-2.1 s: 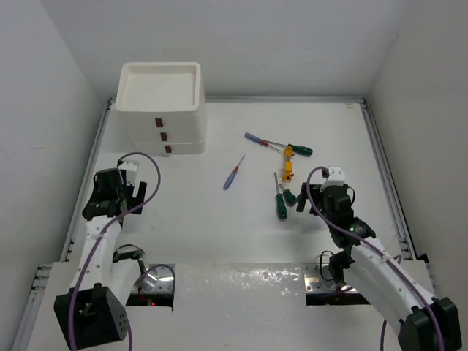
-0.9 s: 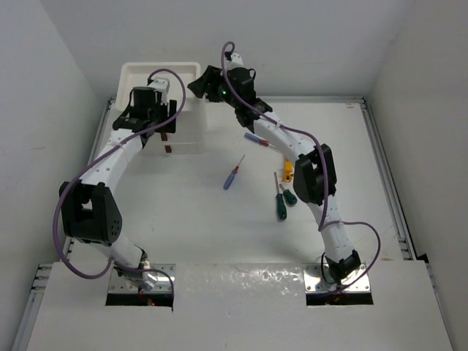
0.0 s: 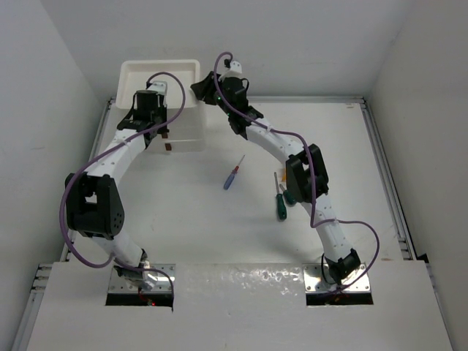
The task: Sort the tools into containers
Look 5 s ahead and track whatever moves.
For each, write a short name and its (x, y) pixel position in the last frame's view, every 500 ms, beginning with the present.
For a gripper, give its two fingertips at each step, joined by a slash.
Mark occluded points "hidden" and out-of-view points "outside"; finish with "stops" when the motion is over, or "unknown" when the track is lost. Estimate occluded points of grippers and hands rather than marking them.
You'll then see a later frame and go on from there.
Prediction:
white top drawer with brown tab: (161, 99) (161, 99) (161, 98) (161, 108) (160, 123) (159, 133) stops
blue and red screwdriver: (233, 173) (233, 173) (233, 173) (233, 173) (233, 173) (233, 173) (233, 173) (233, 173) (235, 174) (246, 147) hidden
robot's left gripper: (161, 123)/(161, 123) (156, 121)/(166, 122) (160, 119)/(160, 119) (162, 126)/(162, 126) (157, 157)/(157, 157) (141, 132)/(166, 145) (217, 100)/(236, 122) (243, 163)/(256, 178) (232, 170)/(242, 177) (240, 172)/(241, 173) (219, 100)/(220, 102)
robot's right gripper: (193, 87)/(200, 88) (195, 87)/(200, 88) (196, 86)/(200, 87) (199, 86)/(202, 87) (202, 87)/(202, 87) (202, 105)/(220, 106) (305, 121)/(328, 129) (321, 157)/(346, 166) (320, 165)/(344, 173) (320, 158)/(344, 165) (318, 142)/(342, 146)

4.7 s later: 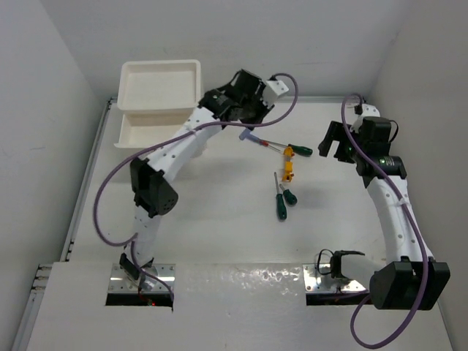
blue and red screwdriver: (261, 142) (261, 142) (261, 142) (261, 142) (260, 143) (257, 138) (244, 86) (173, 126) (159, 125) (164, 125) (166, 138)
yellow clamp: (288, 165) (288, 165) (288, 165) (288, 165) (285, 169) (276, 175) (276, 175) hidden hidden hidden (276, 175)
long green-handled screwdriver: (288, 147) (288, 147) (288, 147) (288, 147) (283, 151) (278, 158) (278, 158) (278, 158) (278, 158) (278, 158) hidden
robot's left gripper: (257, 120)/(258, 122) (161, 97)/(162, 100) (152, 117)/(153, 119) (149, 114)/(151, 123) (140, 84)/(150, 97) (137, 80)/(153, 91) (116, 71)/(141, 79) (67, 92)/(90, 88) (72, 84)/(96, 82) (82, 94)/(107, 93) (102, 109)/(119, 124)
robot's right gripper: (321, 145)/(346, 150) (311, 144)/(333, 148) (281, 117)/(302, 119) (252, 125)/(270, 118) (255, 138)/(258, 137) (253, 139)/(254, 138) (241, 66)/(242, 65) (138, 122)/(139, 121) (150, 118)/(151, 116) (150, 119)/(157, 105) (156, 110)/(175, 90)

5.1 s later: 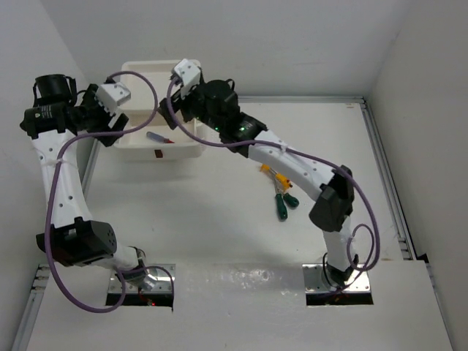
white drawer cabinet: (162, 105) (162, 105) (162, 105) (166, 103) (170, 102) (173, 105) stops
white top drawer with brown tab: (159, 134) (159, 134) (159, 134) (158, 128) (167, 125) (178, 126) (180, 128) (179, 129) (178, 129) (177, 122) (174, 100)
white middle drawer with brown tab: (166, 114) (166, 114) (166, 114) (169, 111) hidden hidden hidden hidden hidden hidden (177, 115)
blue and red screwdriver: (167, 140) (165, 143) (165, 143) hidden hidden (187, 130) (186, 132) (186, 133) (185, 134) (184, 135) hidden
robot's left gripper: (106, 116)/(122, 133) (136, 136)/(148, 159) (131, 134)/(147, 155) (127, 126)/(149, 142) (149, 122)/(170, 139) (161, 109)/(182, 127) (116, 56)/(146, 63) (114, 89)/(139, 90) (130, 95)/(135, 95) stops
robot's right gripper: (160, 106)/(181, 86) (205, 78)/(224, 79) (189, 93)/(205, 95) (192, 90)/(205, 92) (202, 84)/(211, 85) (205, 84)/(212, 86) (203, 90)/(212, 91) (204, 102)/(219, 96) (198, 157)/(198, 157) (184, 141)/(184, 141) (190, 127)/(190, 127)

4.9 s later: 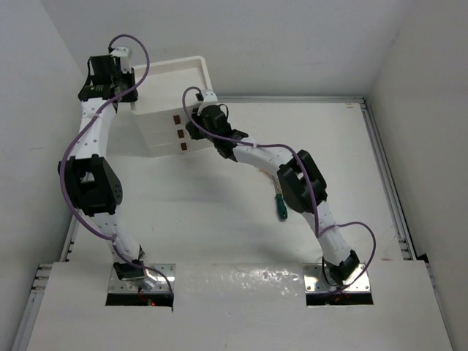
white middle drawer with brown tab: (177, 115) (178, 116) (178, 116) (178, 116) (178, 116) (180, 125) (184, 143) (186, 151) stops
yellow clamp: (276, 175) hidden hidden hidden hidden hidden (276, 175) (276, 175) (277, 175) (278, 168) (251, 142)
robot's right gripper: (189, 124)/(189, 124) (184, 139)/(189, 138) (175, 139)/(182, 138) (180, 136)/(184, 135) (182, 133)/(182, 133) (189, 138)/(189, 138) (197, 173)/(199, 172) (233, 156)/(256, 143) (279, 178)/(294, 173) (285, 177)/(289, 175) (266, 126)/(271, 121)

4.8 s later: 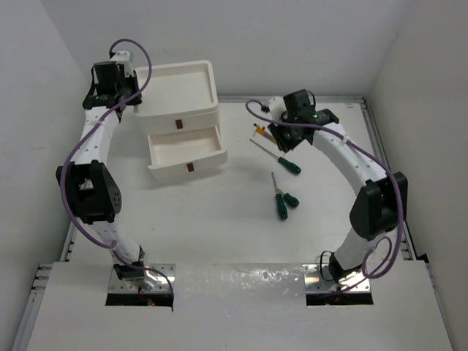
white middle drawer with brown tab: (186, 151) (186, 151) (186, 152) (185, 152) (183, 155) (180, 158) (180, 159) (180, 159) (182, 156) (182, 134) (181, 124)
yellow clamp: (271, 138) (206, 150) (172, 151) (175, 148) (181, 151) (181, 154) (181, 154) (181, 154) (182, 151) (182, 138) hidden
robot's right gripper: (281, 147)/(285, 143) (198, 149)/(198, 142) (188, 145)/(189, 139) (193, 146)/(194, 141) (194, 153)/(197, 135) (194, 160)/(199, 138) (202, 141)/(202, 141) (197, 190)/(197, 190) (191, 176)/(191, 176) (184, 157)/(184, 157) (185, 138)/(185, 138)

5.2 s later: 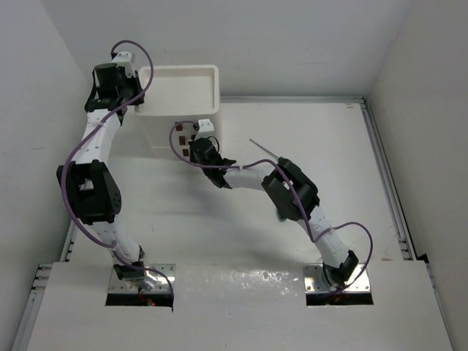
robot's right gripper: (192, 145)/(193, 145) (182, 150)/(192, 150) (187, 149)/(190, 148) (190, 150)/(190, 150) (192, 172)/(192, 172) (185, 167)/(196, 163) (185, 156)/(199, 154) (186, 153)/(194, 152) (192, 151)/(192, 151) (194, 154)/(194, 154) (192, 154)/(199, 153)

